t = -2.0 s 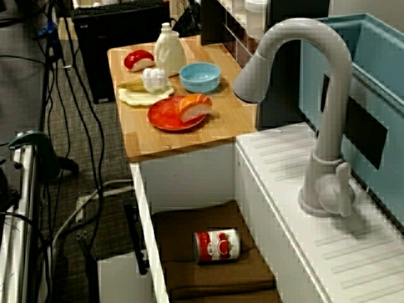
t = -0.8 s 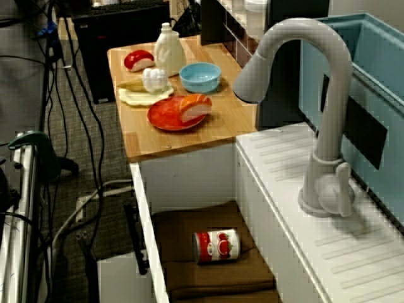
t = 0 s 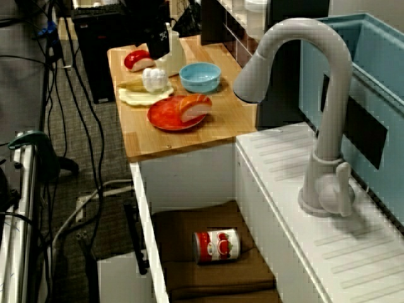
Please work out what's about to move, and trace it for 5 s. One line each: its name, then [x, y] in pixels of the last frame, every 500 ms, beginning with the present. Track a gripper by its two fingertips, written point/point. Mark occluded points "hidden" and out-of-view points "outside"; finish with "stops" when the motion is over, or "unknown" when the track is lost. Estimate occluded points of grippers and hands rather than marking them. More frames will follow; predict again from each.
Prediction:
orange salmon sushi: [195, 107] [195, 108] [198, 108] [199, 109] [198, 107] [198, 107] [198, 107] [198, 107] [197, 106] [191, 101] [187, 106]
black robot gripper: [158, 59]/[140, 46] [162, 64]/[143, 51] [177, 85]/[158, 71] [189, 100]/[170, 84] [184, 86]/[167, 71] [188, 88]/[174, 72] [193, 95]/[179, 78] [199, 109]/[186, 91] [198, 111]/[186, 96] [188, 101]/[179, 93] [176, 97]/[170, 90]

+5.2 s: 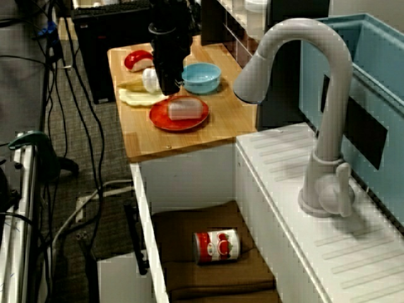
orange salmon sushi: [185, 108] [185, 108] [185, 108] [185, 108] [185, 108] [184, 108] [182, 106] [179, 98] [186, 72] [193, 52] [197, 57]
black robot gripper: [171, 95]/[167, 89] [174, 94]/[164, 81] [177, 98]/[164, 80] [178, 104]/[168, 86] [180, 109]/[170, 91] [180, 115]/[171, 97] [177, 116]/[169, 100] [174, 106]/[168, 93] [181, 81]/[174, 68] [190, 62]/[181, 51] [194, 65]/[182, 52]

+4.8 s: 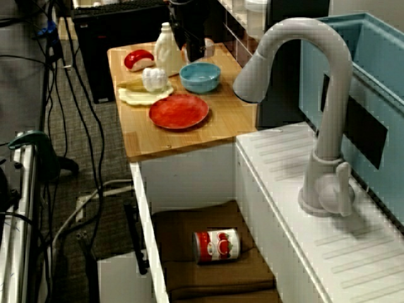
orange salmon sushi: [198, 51] [195, 66] [198, 73] stops
black robot gripper: [196, 61]/[186, 49] [192, 71]/[177, 57] [187, 75]/[170, 60] [180, 66]/[164, 52] [170, 67]/[160, 53] [162, 65]/[162, 50] [153, 62]/[163, 47] [146, 68]/[157, 53] [137, 68]/[148, 53] [130, 69]/[140, 53] [131, 76]/[140, 59]

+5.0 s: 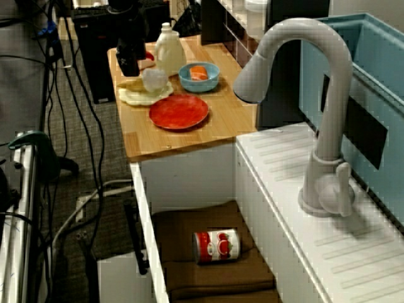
black robot gripper: [131, 76]/[140, 59] [129, 86]/[137, 68] [128, 90]/[135, 72] [128, 88]/[133, 70] [132, 86]/[134, 68] [136, 85]/[135, 68] [136, 86]/[135, 69] [136, 87]/[136, 70] [136, 88]/[136, 71] stops

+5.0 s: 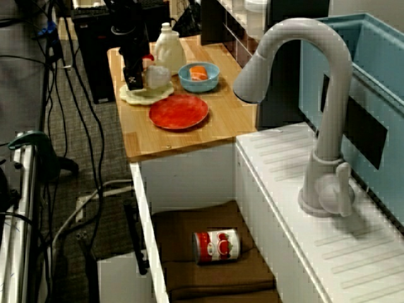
toy ice cream cone: [150, 78] [151, 76] [151, 75] [166, 68] [185, 61] [191, 58] [194, 65] hidden hidden hidden hidden
black robot gripper: [136, 90]/[135, 74] [135, 89]/[134, 75] [133, 87]/[133, 75] [148, 81]/[148, 69] [165, 75]/[165, 63] [169, 72]/[172, 59] [169, 79]/[176, 65] [169, 86]/[178, 69] [169, 93]/[180, 74] [173, 90]/[181, 71] [178, 78]/[177, 59]

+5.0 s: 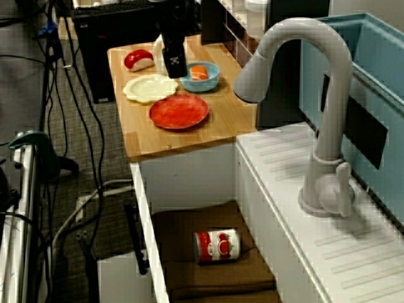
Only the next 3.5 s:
black robot gripper: [178, 78]/[177, 59] [184, 74]/[169, 59] [185, 73]/[164, 61] [183, 71]/[156, 61] [180, 75]/[152, 67] [178, 80]/[150, 74] [177, 79]/[150, 72] [174, 77]/[151, 68]

